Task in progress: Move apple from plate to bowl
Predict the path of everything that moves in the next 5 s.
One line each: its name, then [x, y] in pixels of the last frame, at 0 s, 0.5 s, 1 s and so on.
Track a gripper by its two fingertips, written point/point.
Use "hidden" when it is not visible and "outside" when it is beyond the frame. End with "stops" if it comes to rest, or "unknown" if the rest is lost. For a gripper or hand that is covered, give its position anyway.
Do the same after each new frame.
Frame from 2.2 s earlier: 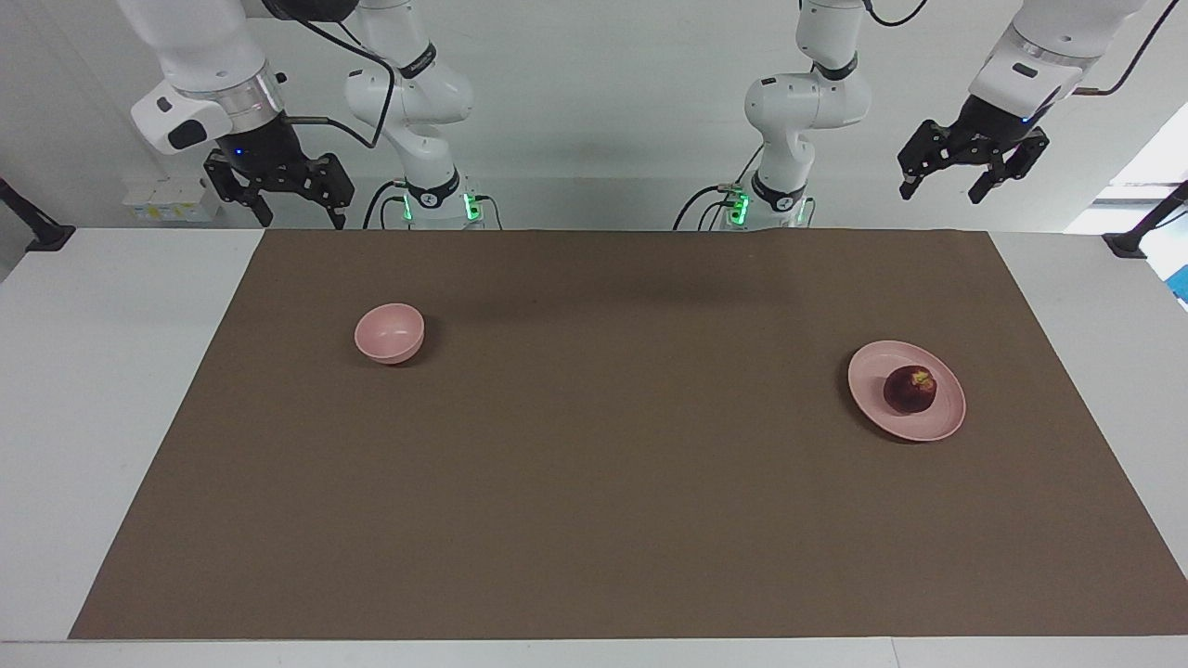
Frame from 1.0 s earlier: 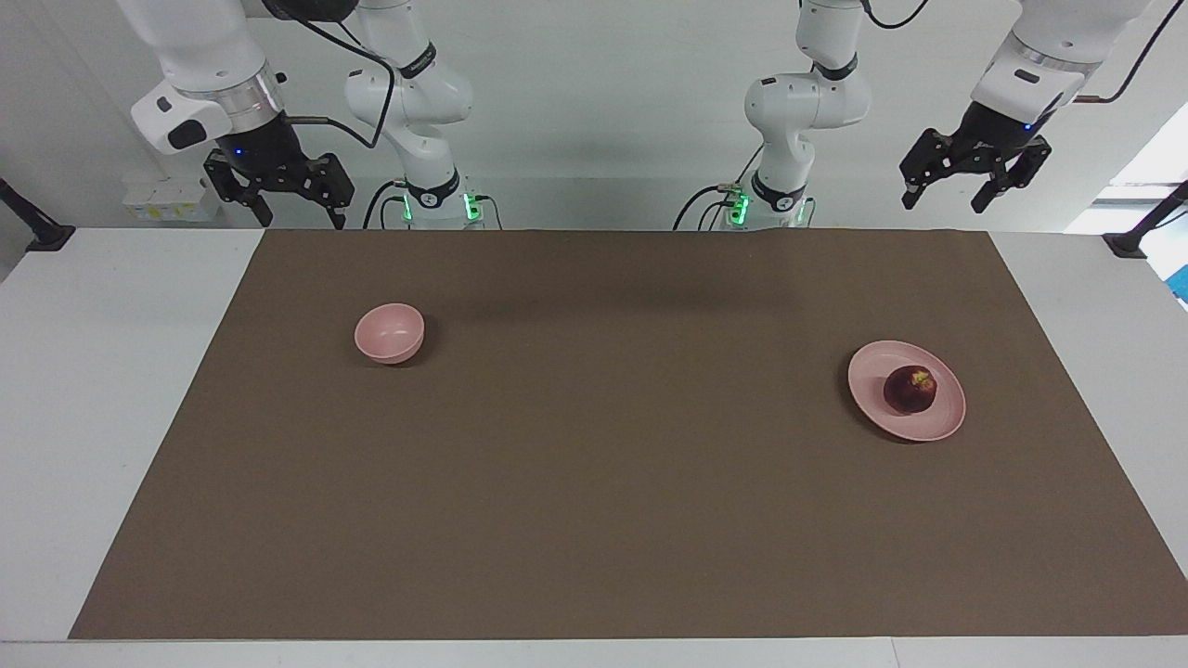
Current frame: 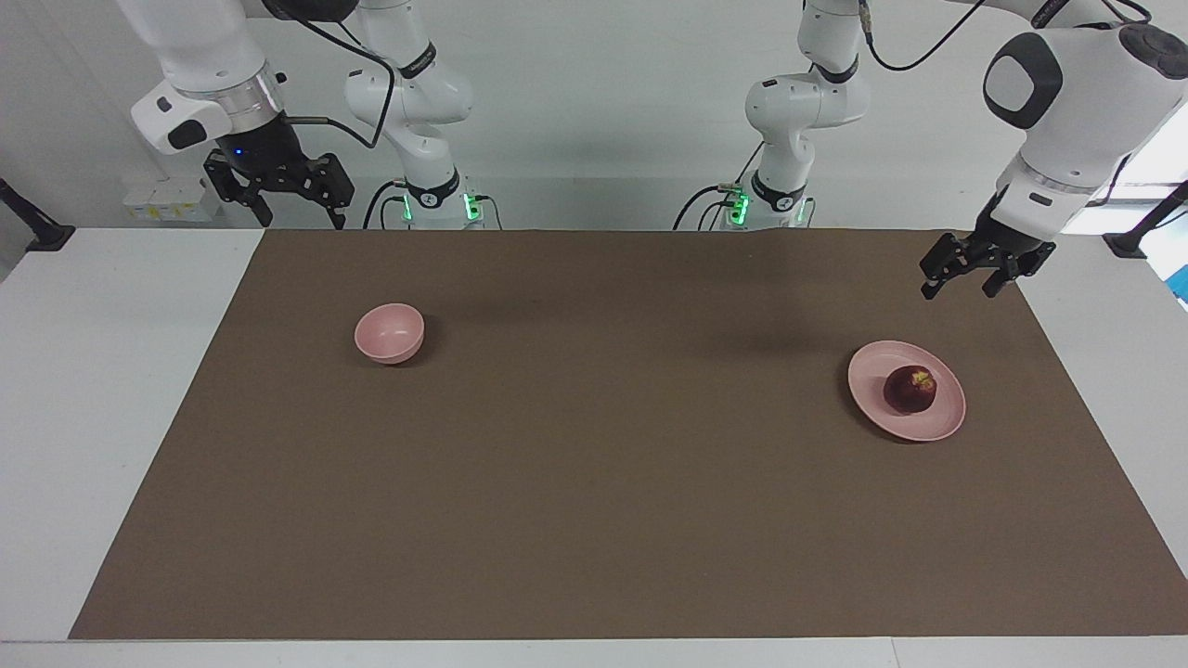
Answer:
dark red apple: [910, 390] [910, 390] [910, 390] [908, 390] [908, 392] [896, 381] [832, 345] [768, 303] [710, 266] [659, 244] [646, 248]
robot's left gripper: [931, 295]/[989, 293] [906, 363]/[957, 360] [890, 388]/[938, 385] [886, 391]/[925, 389] [887, 394]/[922, 394] [884, 376]/[921, 379] [803, 338]/[835, 348] [755, 289]/[782, 305] [689, 243]/[712, 265] [640, 229]/[665, 252] [626, 233]/[652, 256]
robot's right gripper: [270, 221]/[338, 223] [270, 221]/[338, 223] [269, 221]/[337, 223] [269, 221]/[337, 223] [268, 220]/[336, 223] [291, 232]/[355, 233] [382, 254]/[432, 243] [469, 268]/[508, 255] [538, 277]/[572, 276] [592, 269]/[618, 289] [606, 256]/[624, 287]

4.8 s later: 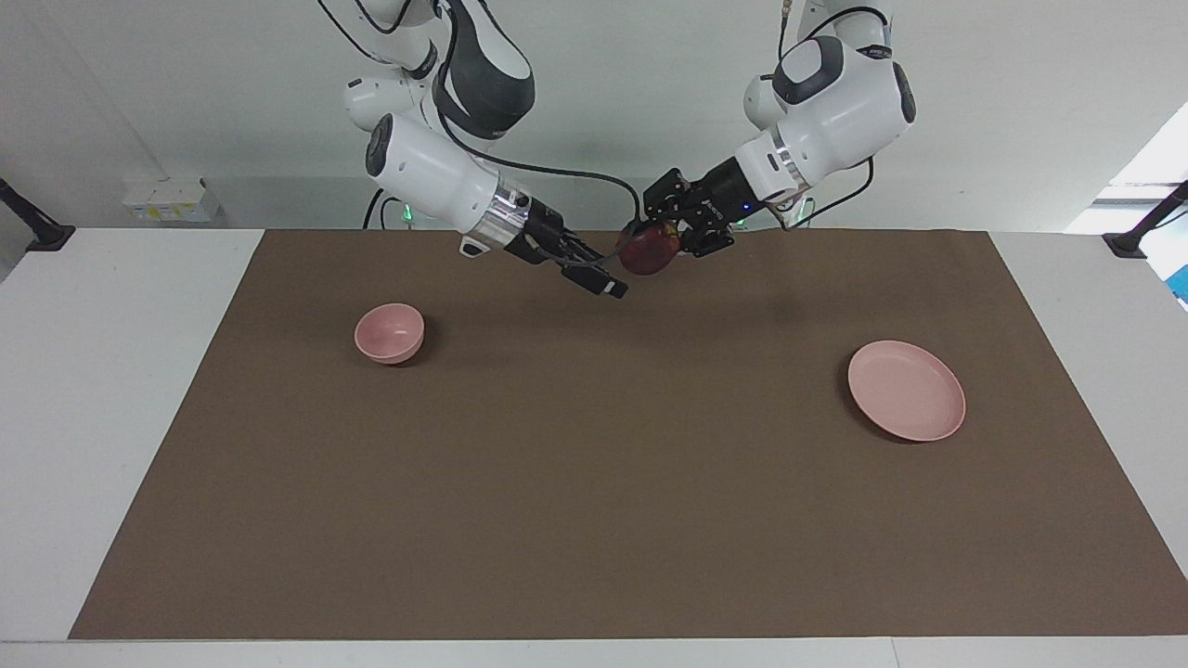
dark red apple: [648, 247] [642, 250] [639, 247] [629, 244] [580, 245] [549, 261] [461, 282] [399, 288] [374, 311] [385, 327] [387, 331]
robot's left gripper: [632, 232]/[658, 255] [625, 237]/[651, 260] [620, 235]/[646, 256] [615, 229]/[643, 249] [670, 227]/[715, 246] [793, 254]/[852, 256] [884, 237]/[947, 243] [891, 244]/[957, 248] [893, 241]/[956, 245] [889, 222]/[951, 226] [890, 222]/[952, 226]
robot's right gripper: [601, 262]/[622, 289] [616, 242]/[632, 278] [630, 236]/[643, 268] [623, 232]/[637, 264] [569, 240]/[584, 269] [534, 256]/[557, 277] [448, 282]/[481, 298] [380, 289]/[416, 302] [355, 312]/[388, 323] [366, 325]/[398, 336] [348, 321]/[393, 332]

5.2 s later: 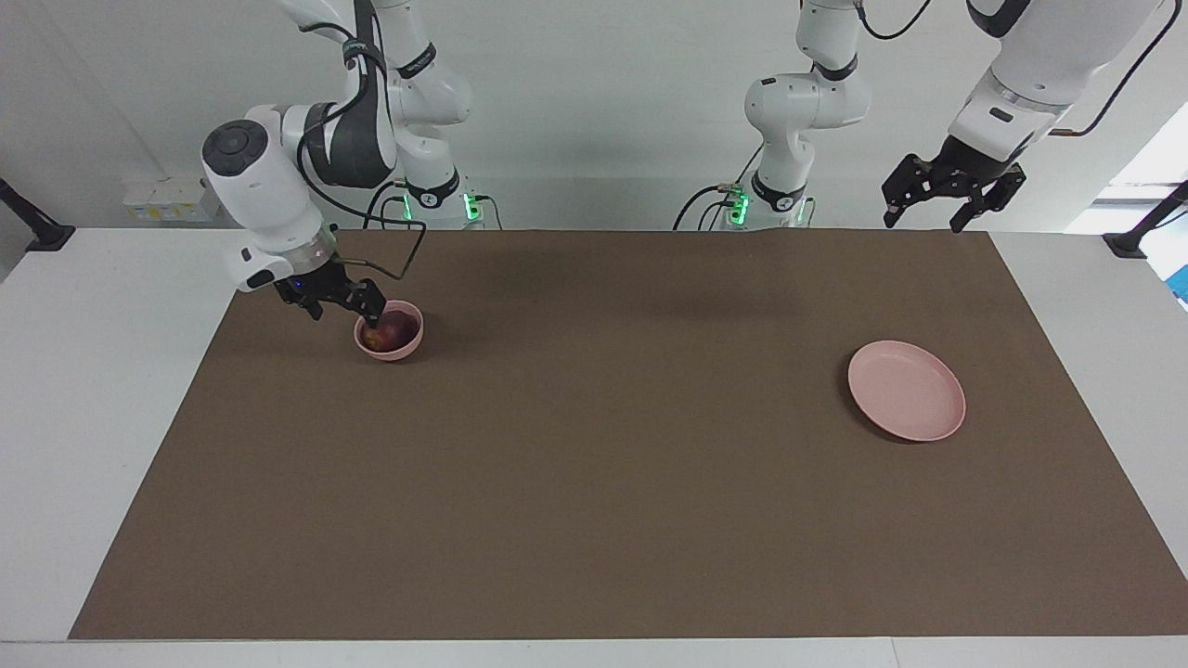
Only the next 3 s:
robot's right gripper: [320, 316]/[372, 323] [276, 293]/[338, 298] [265, 235]/[333, 239] [273, 229]/[340, 231] stops

